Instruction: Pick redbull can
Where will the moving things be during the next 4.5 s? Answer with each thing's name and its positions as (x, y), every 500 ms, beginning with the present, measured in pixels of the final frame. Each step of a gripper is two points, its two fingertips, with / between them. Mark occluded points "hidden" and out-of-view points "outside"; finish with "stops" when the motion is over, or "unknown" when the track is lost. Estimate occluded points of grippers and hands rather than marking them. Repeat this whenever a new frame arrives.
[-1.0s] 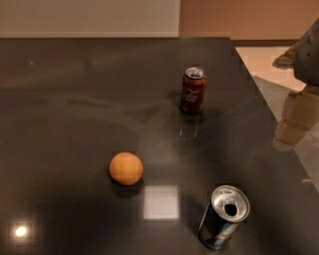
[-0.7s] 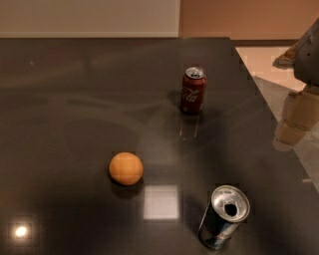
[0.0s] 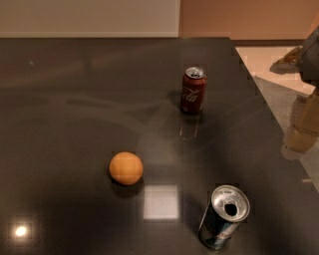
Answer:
Red Bull can: (223, 217) (223, 217) (223, 217) (223, 217) (223, 217) (223, 217) (223, 217) (221, 212) (220, 199) (223, 179)
robot gripper: (271, 69)/(288, 157) (253, 88)/(289, 186) (234, 112)/(286, 220) (223, 131)/(281, 249) (216, 142)/(277, 253) (209, 153)/(266, 253) (202, 171)/(237, 253) (203, 186)/(219, 230) (202, 174)/(215, 213) (206, 153)/(218, 189)

